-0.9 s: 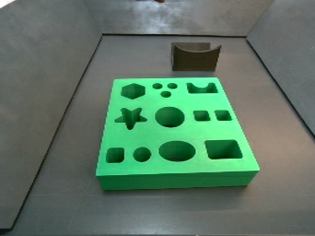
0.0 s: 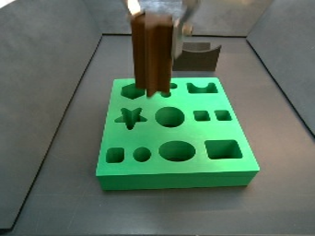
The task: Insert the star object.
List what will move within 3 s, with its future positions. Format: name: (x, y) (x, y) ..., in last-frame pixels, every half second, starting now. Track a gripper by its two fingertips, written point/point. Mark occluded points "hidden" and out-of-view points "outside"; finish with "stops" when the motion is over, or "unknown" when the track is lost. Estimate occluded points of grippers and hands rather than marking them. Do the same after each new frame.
brown star peg: (152, 54) (150, 81) (146, 85) (126, 93) (127, 94) (129, 98) (132, 102)
robot gripper: (136, 51)/(176, 57) (136, 80)/(170, 87) (132, 83)/(166, 89) (112, 90)/(145, 94) (111, 93)/(147, 94) (114, 99)/(149, 100) (117, 104)/(152, 106)

